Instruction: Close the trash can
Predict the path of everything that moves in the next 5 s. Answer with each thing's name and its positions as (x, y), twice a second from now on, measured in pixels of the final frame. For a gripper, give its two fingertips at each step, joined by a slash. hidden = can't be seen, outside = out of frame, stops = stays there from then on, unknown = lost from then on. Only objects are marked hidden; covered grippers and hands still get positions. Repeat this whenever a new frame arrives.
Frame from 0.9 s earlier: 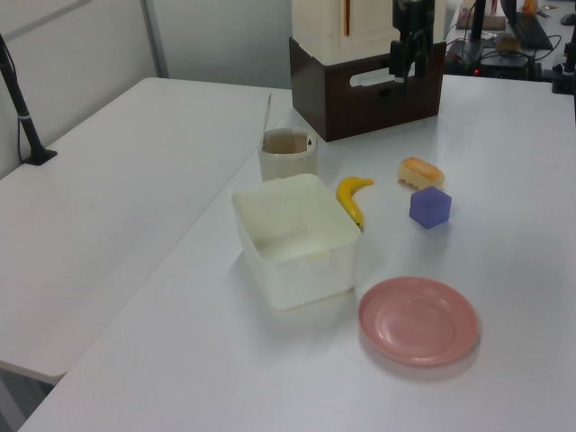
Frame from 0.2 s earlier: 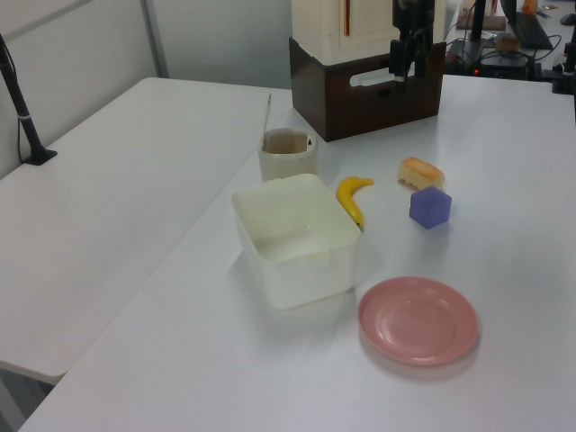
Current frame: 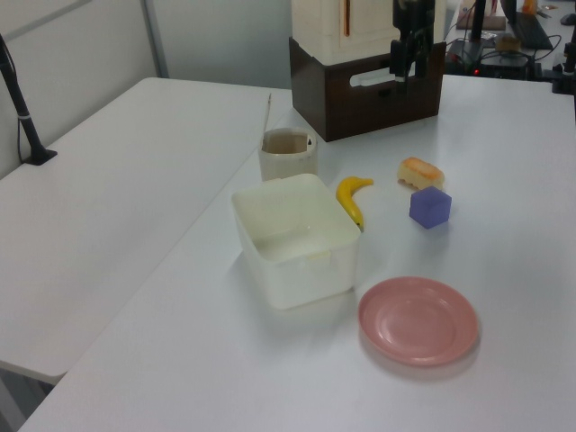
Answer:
gripper: (419, 78)/(402, 94) (419, 79)/(402, 94) (415, 85)/(403, 95) (406, 92)/(405, 93) (353, 77)/(353, 77) (293, 74)/(293, 74) (265, 87)/(264, 87) (262, 85)/(262, 85) (269, 103)/(268, 103) (298, 115)/(298, 115) (310, 143)/(309, 143)

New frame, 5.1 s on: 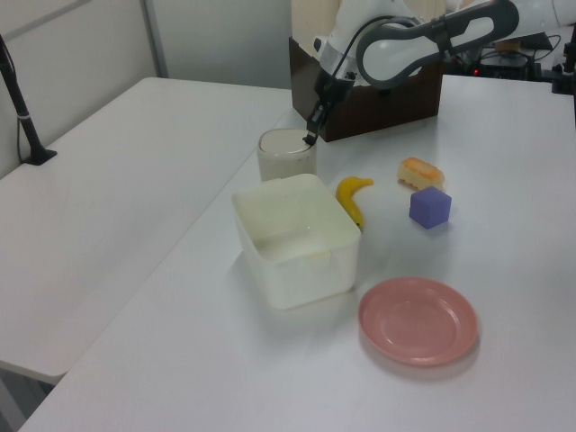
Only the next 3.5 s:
gripper: (310, 143)/(309, 143) (309, 143)/(309, 143) (299, 135)/(299, 135) (298, 128)/(298, 128) (298, 136)/(297, 136) (296, 139)/(296, 139) (330, 110)/(325, 113) (407, 69)/(395, 85)

